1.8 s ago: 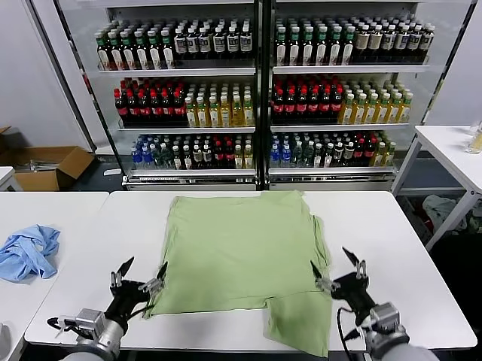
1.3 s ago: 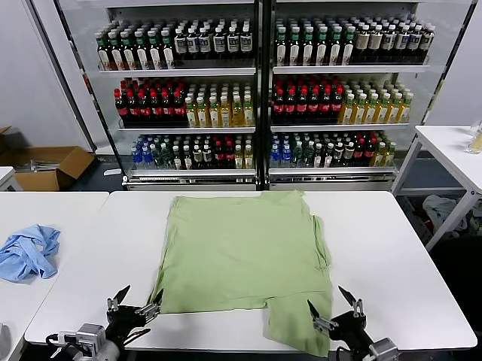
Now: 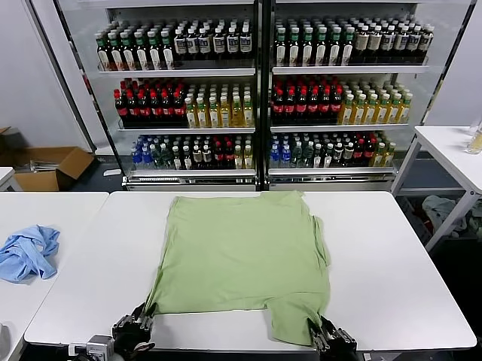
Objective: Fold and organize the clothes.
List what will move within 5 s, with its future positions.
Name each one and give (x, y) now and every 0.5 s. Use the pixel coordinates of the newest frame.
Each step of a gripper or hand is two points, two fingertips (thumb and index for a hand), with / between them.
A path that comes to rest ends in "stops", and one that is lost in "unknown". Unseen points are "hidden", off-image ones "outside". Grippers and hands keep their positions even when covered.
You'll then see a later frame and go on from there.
green polo shirt: (246, 258) (246, 263) (246, 268) (244, 263) (242, 256) (241, 250) (241, 250) (241, 251) (240, 252) (240, 254) (239, 264)
robot's left gripper: (144, 305)/(154, 306) (151, 304)/(152, 304) (141, 311)/(142, 311) (131, 310)/(133, 310) (145, 276)/(147, 276) (154, 259)/(155, 259) (145, 259)/(157, 259) (143, 269)/(170, 267) (140, 282)/(160, 281) (150, 284)/(154, 284) (143, 296)/(145, 296)
robot's right gripper: (322, 322)/(315, 323) (322, 316)/(320, 317) (333, 319)/(331, 320) (327, 301)/(325, 302) (317, 263)/(315, 264) (313, 257)/(312, 257) (322, 256)/(308, 258) (342, 269)/(314, 272) (332, 280)/(314, 281) (323, 284)/(321, 284) (331, 293)/(329, 294)

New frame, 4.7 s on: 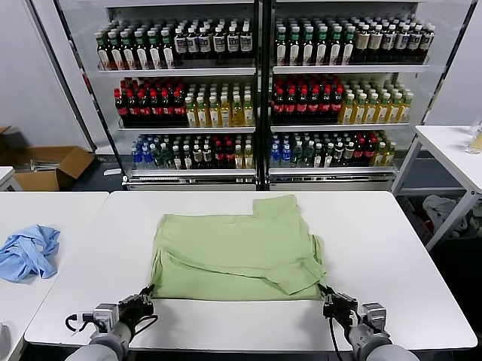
green polo shirt: (240, 254) (239, 270) (238, 280) (238, 281) (238, 281) (238, 281) (238, 281) (238, 281) (235, 279) stops
robot's left gripper: (150, 287)/(152, 287) (139, 307)/(140, 307) (135, 311)/(144, 312) (135, 271)/(163, 275) (133, 244)/(162, 247) (139, 235)/(165, 238) (141, 232)/(165, 235) (140, 231)/(164, 234) (146, 233)/(159, 235) (156, 234)/(158, 234) (149, 228)/(150, 228)
robot's right gripper: (326, 285)/(323, 286) (332, 301)/(330, 301) (337, 301)/(328, 302) (343, 254)/(316, 257) (319, 216)/(293, 218) (307, 206)/(283, 208) (301, 209)/(279, 210) (300, 210)/(278, 211) (294, 212)/(282, 213) (289, 212)/(287, 212) (295, 210)/(293, 210)

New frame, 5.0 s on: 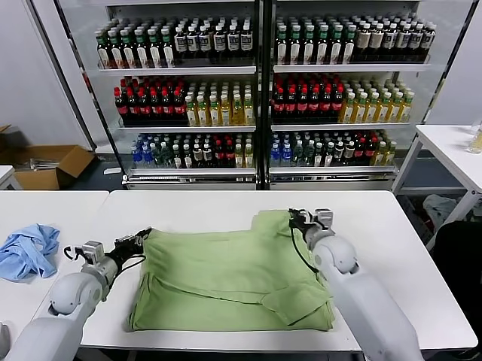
green polo shirt: (233, 278) (231, 285) (232, 291) (233, 292) (233, 294) (233, 295) (233, 295) (233, 295) (230, 294) (186, 291) (169, 289)
robot's left gripper: (149, 228)/(150, 228) (148, 242)/(149, 242) (145, 255)/(146, 256) (148, 265)/(149, 266) (147, 269)/(148, 270) (134, 260)/(149, 263) (129, 275)/(158, 272) (139, 286)/(161, 282) (152, 284)/(156, 283) (120, 271)/(122, 270) (80, 256)/(82, 256)
robot's right gripper: (295, 210)/(293, 210) (310, 229)/(308, 230) (320, 250)/(318, 251) (324, 265)/(322, 265) (323, 276)/(321, 277) (337, 271)/(318, 273) (354, 262)/(323, 265) (354, 261)/(323, 265) (354, 261)/(322, 265) (352, 257)/(321, 261) (352, 255)/(321, 259)

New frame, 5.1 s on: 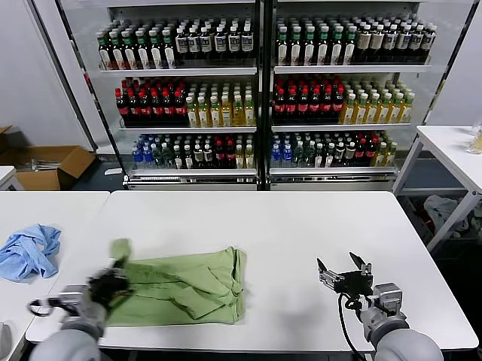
green polo shirt: (168, 289) (194, 287) (195, 287) (195, 288) (195, 288) (195, 288) (192, 288) (188, 287) (175, 280) (162, 273) (166, 268)
robot's left gripper: (103, 256)/(105, 256) (189, 258)/(191, 258) (215, 258)/(217, 257) (214, 248)/(231, 244) (148, 267)/(177, 262) (131, 280)/(160, 277) (143, 281)/(161, 280) (151, 279)/(154, 279) (95, 253)/(98, 253) (103, 241)/(105, 241) (190, 248)/(192, 247)

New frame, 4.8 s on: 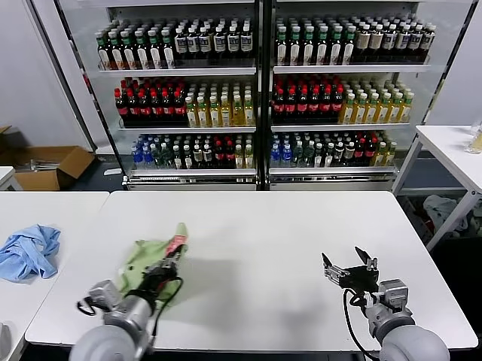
green polo shirt: (154, 269) (185, 265) (197, 269) (208, 272) (207, 272) (206, 272) (217, 270) (252, 263) (263, 264) stops
human hand: outside outside outside outside outside outside (446, 248)/(439, 238) (449, 248)/(436, 242) (451, 250)/(442, 241) (450, 254)/(436, 248) (446, 250)/(435, 243)
robot's left gripper: (166, 247)/(168, 247) (206, 240)/(208, 239) (215, 237)/(223, 233) (187, 237)/(212, 233) (143, 242)/(173, 238) (133, 248)/(164, 244) (130, 250)/(161, 246) (131, 244)/(164, 245) (138, 236)/(172, 243) (148, 224)/(180, 233) (147, 218)/(179, 226)
robot's right gripper: (359, 250)/(327, 254) (358, 250)/(326, 255) (357, 250)/(325, 254) (331, 246)/(302, 251) (274, 252)/(248, 257) (257, 259)/(243, 262) (253, 257)/(251, 258) (294, 249)/(292, 249) (318, 247)/(307, 249) (339, 230)/(312, 235) (349, 213)/(320, 218)

